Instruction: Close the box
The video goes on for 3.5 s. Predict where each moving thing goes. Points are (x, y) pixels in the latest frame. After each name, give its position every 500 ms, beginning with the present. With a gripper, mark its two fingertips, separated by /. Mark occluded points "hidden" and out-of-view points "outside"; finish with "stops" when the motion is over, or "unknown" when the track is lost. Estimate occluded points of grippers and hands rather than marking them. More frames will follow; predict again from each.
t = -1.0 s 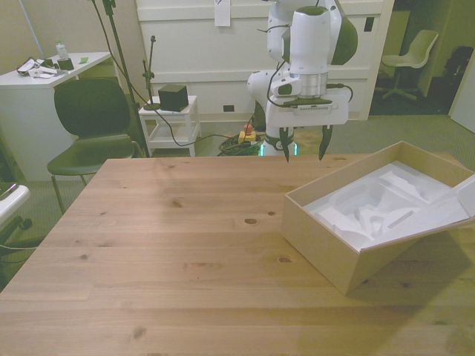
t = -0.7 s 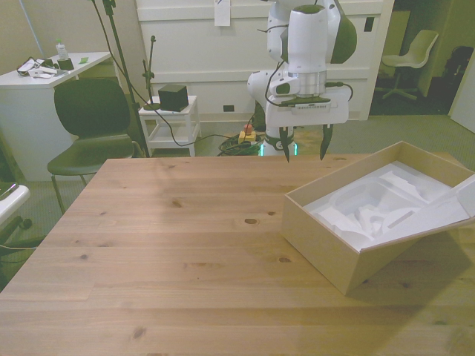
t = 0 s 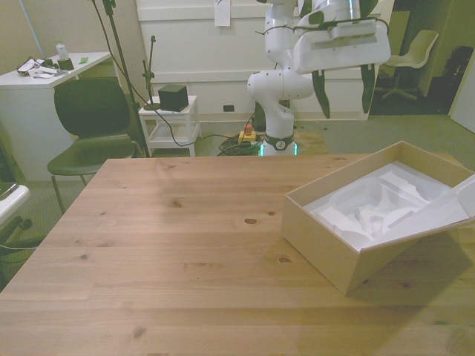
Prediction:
brown cardboard box: (376, 212) (376, 212) (376, 212) (376, 212) (376, 212) (376, 211) (383, 202) (377, 207)
gripper: (331, 115)/(366, 110) (399, 78)/(433, 78) (470, 70)/outside outside outside outside outside (422, 124)/(458, 126)

